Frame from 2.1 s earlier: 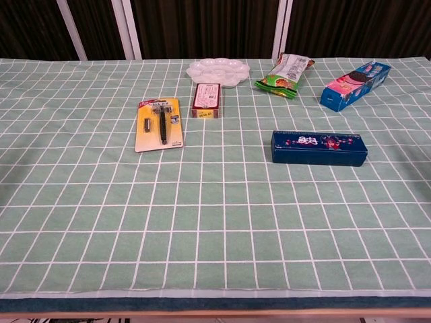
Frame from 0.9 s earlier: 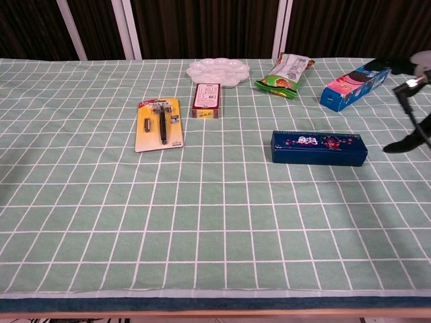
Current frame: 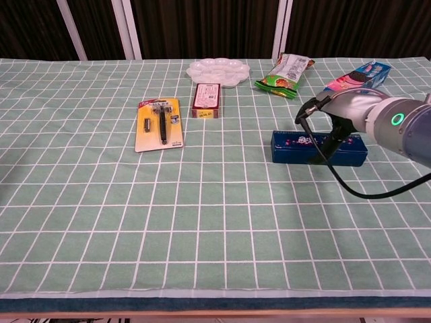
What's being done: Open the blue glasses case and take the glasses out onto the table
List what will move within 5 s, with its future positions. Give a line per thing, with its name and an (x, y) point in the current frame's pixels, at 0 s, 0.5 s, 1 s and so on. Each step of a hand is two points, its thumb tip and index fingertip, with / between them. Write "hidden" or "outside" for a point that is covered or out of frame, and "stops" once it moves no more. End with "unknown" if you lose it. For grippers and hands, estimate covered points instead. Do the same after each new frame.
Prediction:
blue glasses case: (319, 148) (319, 148) (318, 148) (318, 148) (319, 148) (318, 143) (316, 140) (315, 142) (315, 142) (314, 144) (309, 151)
five-fingered robot hand: (308, 161)/(296, 122) (300, 162)/(290, 129) (298, 155)/(287, 131) (301, 154)/(288, 131) (305, 149)/(291, 127) (302, 131)/(288, 104) (295, 116)/(280, 78) (304, 120)/(286, 86) (313, 139)/(292, 122) (307, 162)/(289, 145) (311, 171)/(295, 156)

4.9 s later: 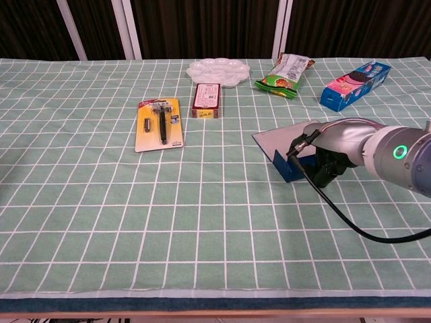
blue glasses case: (308, 149) (313, 158) (330, 162) (345, 164) (350, 165) (351, 165) (357, 168) (371, 172) (380, 170) stops
black wire-framed glasses: hidden (331, 161) (349, 161) (361, 160) (365, 159) (365, 159) (372, 159) (380, 157) (378, 153) stops
five-fingered robot hand: (306, 171)/(290, 155) (329, 172)/(318, 160) (362, 169)/(352, 161) (379, 166)/(367, 154) (379, 167)/(366, 125) (383, 172)/(371, 116) (401, 174)/(392, 120) (423, 166)/(418, 111) (420, 148)/(418, 96) (409, 137)/(407, 90) (395, 133)/(392, 85)

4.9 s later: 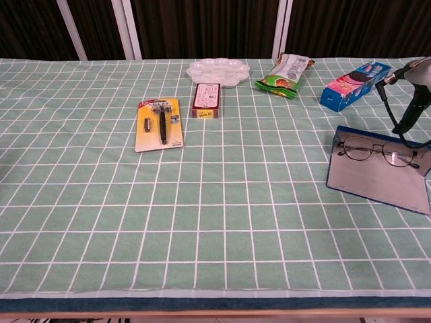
blue glasses case: (382, 169) (382, 169) (382, 169) (389, 165) (391, 161) stops
black wire-framed glasses: (378, 152) (378, 152) (378, 152) (382, 148) (382, 146) (382, 146) (382, 146) (382, 146) (382, 145) stops
five-fingered robot hand: (393, 131)/(390, 83) (403, 140)/(399, 93) (405, 146)/(404, 100) (411, 143)/(415, 96) (401, 132)/(402, 101) (396, 130)/(395, 112) (392, 132)/(391, 120) (389, 135)/(390, 125) stops

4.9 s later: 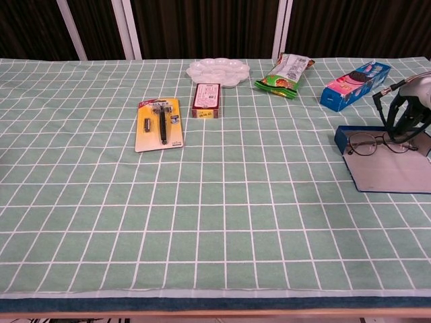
blue glasses case: (391, 159) (386, 157) (378, 149) (367, 141) (361, 136) (359, 131) (360, 131) (360, 135) (358, 141) stops
black wire-framed glasses: (381, 143) (376, 141) (372, 130) (361, 122) (356, 118) (354, 118) (362, 147) (370, 176) stops
five-fingered robot hand: (389, 133)/(389, 127) (386, 131)/(385, 125) (385, 120)/(382, 114) (372, 113)/(371, 103) (367, 108)/(366, 97) (366, 105)/(365, 94) (368, 106)/(366, 94) (368, 112)/(361, 87) (365, 117)/(350, 75) (362, 129)/(361, 106) (373, 152)/(372, 132)

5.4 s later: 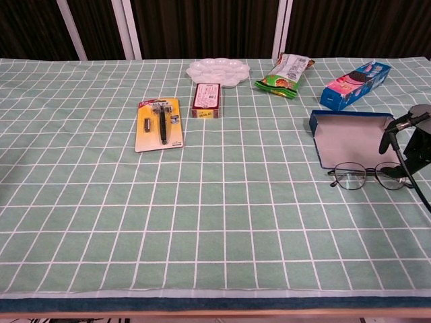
black wire-framed glasses: (370, 176) (370, 176) (370, 176) (371, 176) (374, 176) (376, 172) (362, 159) (318, 163) (259, 181) (253, 169) (253, 144)
five-fingered robot hand: (381, 170)/(381, 153) (374, 172)/(374, 155) (368, 170)/(369, 158) (371, 173)/(372, 165) (374, 175)/(374, 169) (375, 171)/(376, 165) (364, 161)/(363, 155) (323, 167)/(320, 160) (265, 187)/(261, 179) (255, 190)/(255, 166) (274, 181)/(277, 109)

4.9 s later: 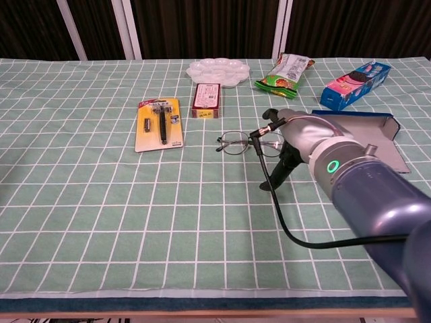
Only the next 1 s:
five-fingered robot hand: (261, 187)/(264, 116) (329, 155)/(329, 77) outside

